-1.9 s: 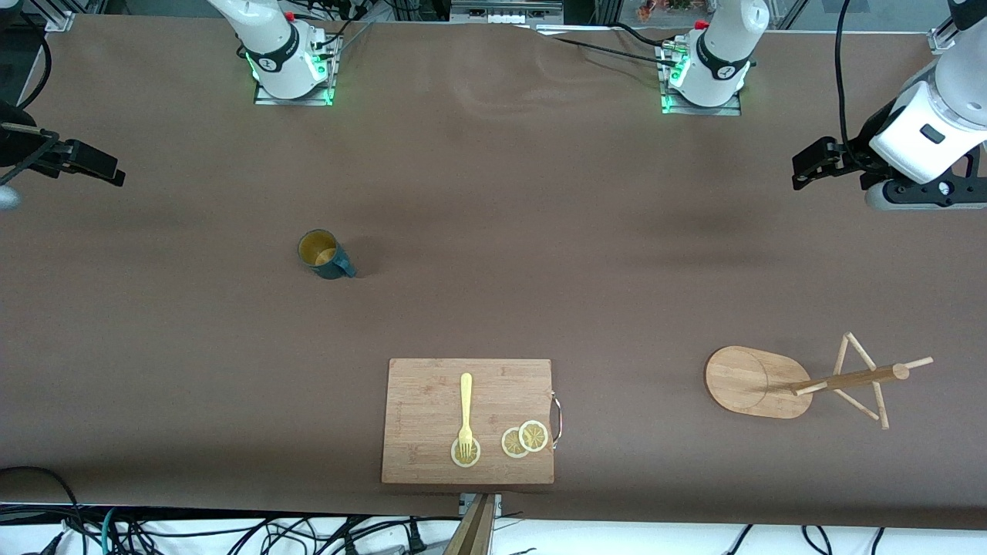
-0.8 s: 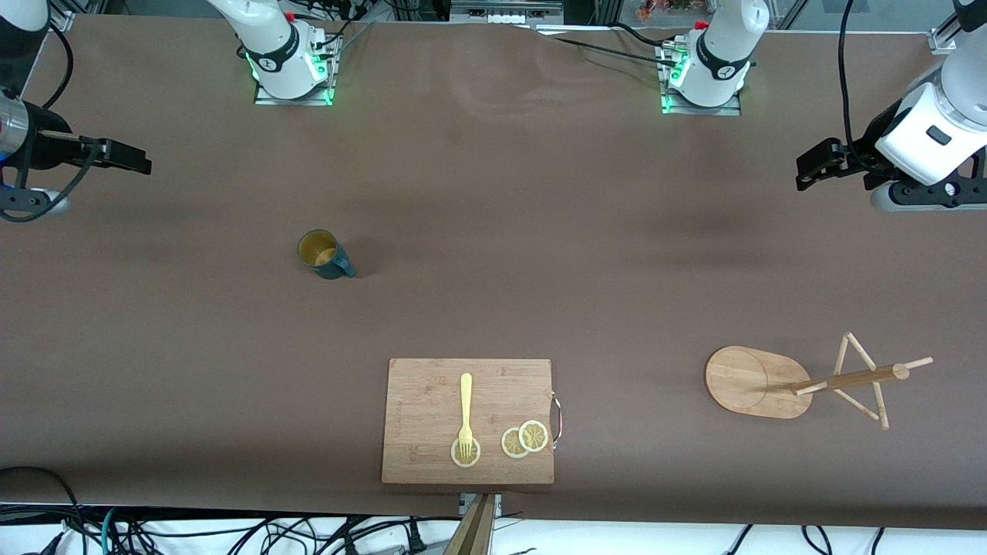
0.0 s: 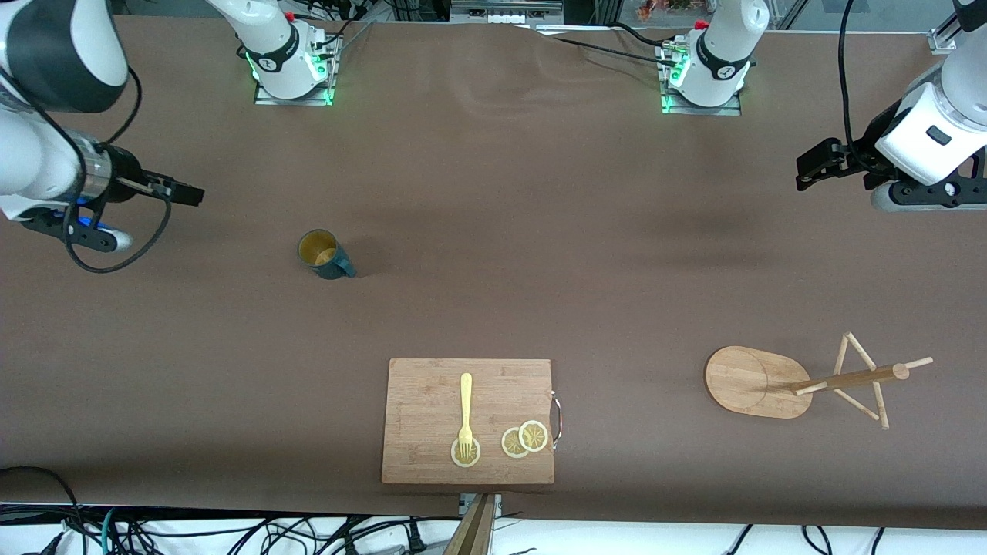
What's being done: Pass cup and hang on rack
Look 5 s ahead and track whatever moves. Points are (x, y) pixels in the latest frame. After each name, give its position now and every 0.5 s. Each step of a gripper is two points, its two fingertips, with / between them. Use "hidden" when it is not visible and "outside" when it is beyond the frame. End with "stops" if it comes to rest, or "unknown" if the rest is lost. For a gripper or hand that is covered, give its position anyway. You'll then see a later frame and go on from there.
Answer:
teal cup with yellow interior: (325, 254) (325, 254) (325, 254) (326, 255) (329, 255) (352, 251) (437, 245) (519, 250) (523, 275) (523, 287) (523, 287)
robot's left gripper: (800, 184)/(862, 183) (800, 184)/(862, 183) (800, 184)/(862, 183) (800, 184)/(861, 183) (800, 184)/(861, 183) (800, 184)/(861, 183) (804, 191)/(864, 189) (815, 199)/(874, 195) (819, 207)/(876, 201) (816, 217)/(872, 212) (791, 228)/(844, 225)
robot's right gripper: (150, 179)/(200, 197) (243, 207)/(278, 233) (268, 223)/(293, 243) (297, 235)/(313, 246) (308, 246)/(309, 247) (314, 240)/(316, 240) (413, 239)/(414, 239) (495, 249)/(496, 248) (503, 274)/(505, 274) (494, 290)/(508, 288) (450, 297)/(496, 289)

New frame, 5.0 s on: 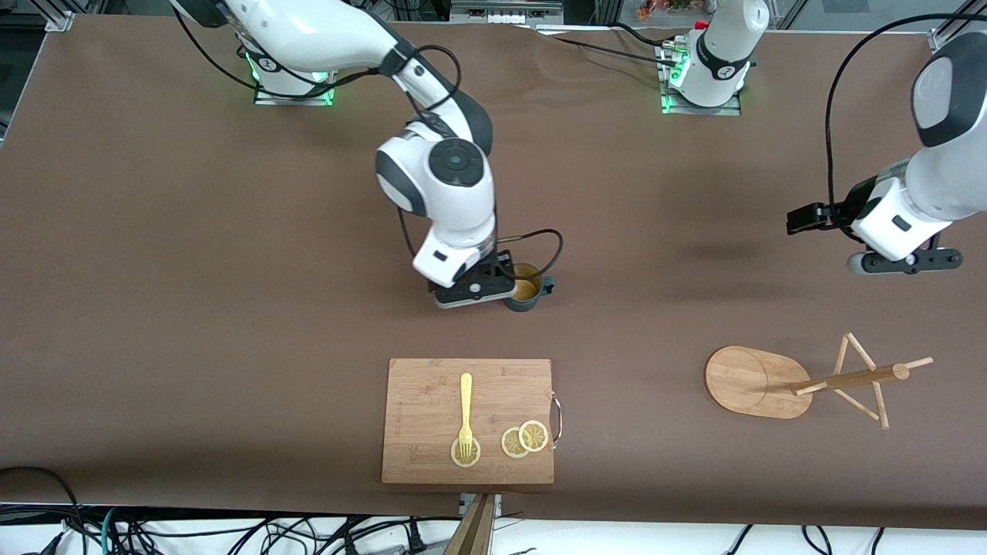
teal cup with yellow interior: (523, 287) (523, 287) (523, 287) (523, 287) (523, 287) (523, 287) (523, 287) (523, 287) (523, 287) (536, 287) (572, 286)
robot's left gripper: (790, 228)/(842, 226) (744, 247)/(788, 247) (701, 240)/(738, 255) (657, 237)/(681, 267) (620, 236)/(630, 275) (600, 241)/(602, 281) (564, 263)/(564, 304) (554, 267)/(554, 306) (544, 272)/(545, 308) (539, 281)/(539, 300) (545, 295)/(546, 304)
robot's right gripper: (448, 297)/(494, 289) (312, 289)/(365, 278) (144, 265)/(202, 255) (75, 223)/(131, 217) (30, 185)/(93, 182) (33, 190)/(96, 189) (43, 187)/(105, 185) (60, 183)/(120, 179) stops

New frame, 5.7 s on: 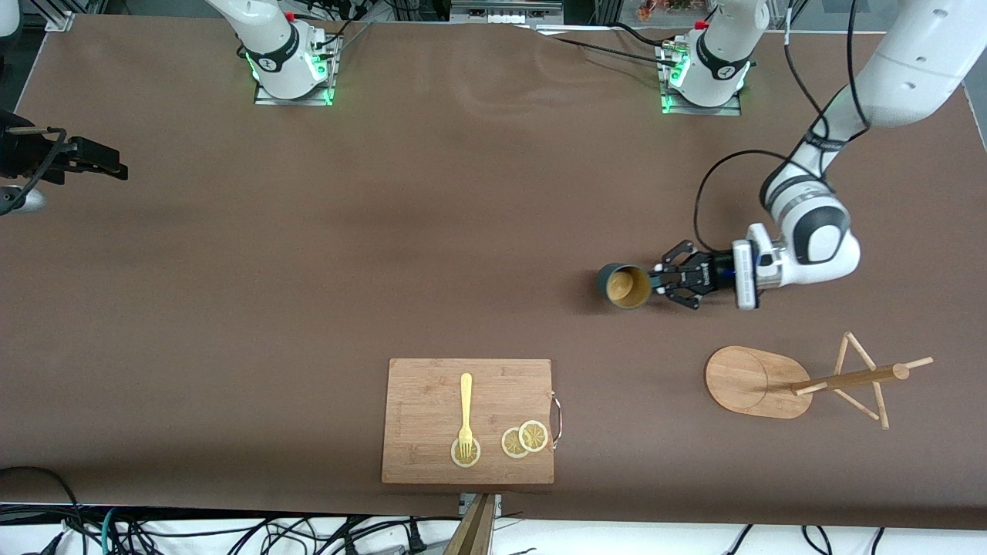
teal cup with yellow interior: (625, 285) (695, 250) (756, 249) (810, 261) (836, 285) (837, 309) (829, 333) (839, 338) stops
robot's left gripper: (640, 277)/(642, 287) (713, 240)/(711, 248) (778, 232)/(773, 239) (838, 251)/(830, 255) (859, 270)/(849, 271) (853, 294)/(843, 293) (850, 319)/(841, 319) (861, 323)/(852, 322) (862, 331)/(853, 330) (861, 332)/(852, 331) (885, 336)/(852, 333)

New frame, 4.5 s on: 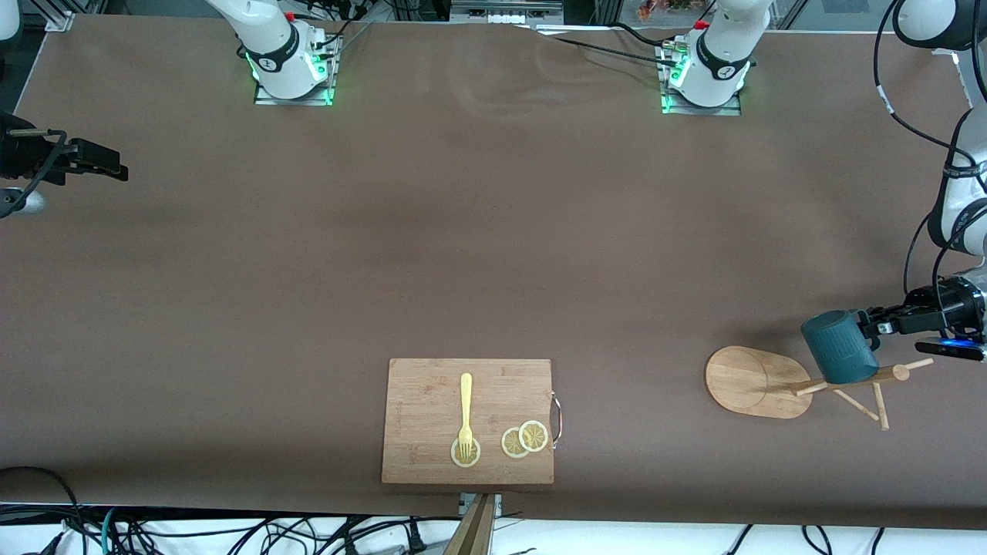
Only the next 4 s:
robot's left gripper: (862, 332)/(852, 331) (881, 336)/(851, 333) (904, 326)/(864, 323) (939, 281)/(910, 286) outside (956, 188)/(983, 211) (896, 169)/(957, 185) (850, 184)/(915, 185) (843, 194)/(904, 194)

